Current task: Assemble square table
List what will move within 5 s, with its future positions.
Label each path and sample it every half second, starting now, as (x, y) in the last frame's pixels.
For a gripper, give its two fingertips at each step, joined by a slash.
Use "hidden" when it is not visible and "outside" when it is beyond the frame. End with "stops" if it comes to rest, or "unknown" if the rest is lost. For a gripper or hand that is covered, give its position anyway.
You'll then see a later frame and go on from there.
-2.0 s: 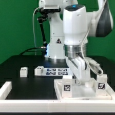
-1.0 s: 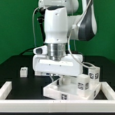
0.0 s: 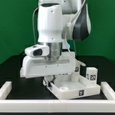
white square tabletop with two legs: (72, 84) (73, 84) (66, 82) (75, 84) (83, 85) (85, 88) (85, 89) stops
gripper: (49, 87)/(50, 87) (58, 90)/(59, 89) (58, 90)/(58, 89) (72, 93)/(72, 93) (77, 94)/(77, 93) (82, 99)/(81, 98) (81, 101)/(80, 97) (81, 103)/(79, 96) (70, 90)/(69, 84) (54, 73)/(59, 70) (43, 69)/(55, 68)

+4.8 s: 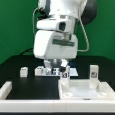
white table leg: (39, 71) (39, 71) (39, 71) (39, 71) (39, 71) (39, 71) (39, 71) (39, 71) (39, 71) (39, 71) (40, 68)
gripper: (51, 74)/(61, 72) (30, 62)/(46, 62) (30, 63)/(49, 63) (21, 62)/(37, 62) (24, 63)/(40, 63) (28, 63)/(41, 63) (29, 65)/(42, 65) (30, 65)/(43, 66) (34, 70)/(46, 71) (37, 70)/(43, 71) (37, 70)/(42, 71)

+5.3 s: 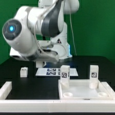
white table leg: (40, 63) (43, 49) (54, 43) (68, 38) (81, 45) (97, 54) (97, 62) (100, 73) (103, 78) (104, 81) (105, 83)
gripper: (38, 62)/(43, 62) (40, 48)/(47, 48) (54, 40)/(61, 40) (62, 36)/(71, 35) (76, 40)/(84, 40) (92, 50)/(101, 50) (91, 59)/(101, 59) (94, 66)/(103, 66) (96, 71)/(106, 72) (100, 76)/(109, 77) (100, 80)/(109, 80)

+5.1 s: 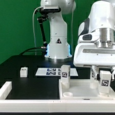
gripper: (100, 80)/(109, 80) (96, 80)/(110, 81) (93, 79)/(113, 81) (90, 75)/(111, 77) (90, 75)/(111, 77) (96, 79)/outside (101, 80)/(111, 81) (100, 80)/(107, 82) (101, 81)/(104, 82) (98, 82)/(114, 84) (96, 82)/outside

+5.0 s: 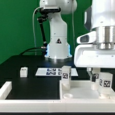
white table leg: (105, 85) (104, 85) (103, 85) (103, 85) (106, 86) (106, 86) (103, 85) (102, 85) stops
gripper: (96, 82)/outside (101, 81)/(114, 82) (99, 82)/(108, 83) (100, 82)/(105, 84) (97, 81)/(113, 84) (93, 81)/(114, 83) (94, 81)/(109, 82) (96, 81)/(105, 83) (95, 82)/(99, 85) (92, 79)/(104, 86) (91, 80)/(110, 86)

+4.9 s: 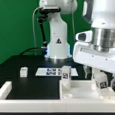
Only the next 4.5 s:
white table leg: (102, 85) (102, 85) (102, 85) (102, 85) (102, 85) (103, 85) (104, 87) (105, 87) stops
gripper: (91, 80)/(109, 86) (94, 78)/outside (89, 78)/(110, 79) (91, 81)/(113, 81) (89, 81)/(111, 81) (97, 81)/outside (99, 80)/(114, 78) (102, 80)/(111, 80) (102, 79)/(109, 81) (99, 79)/(111, 81)

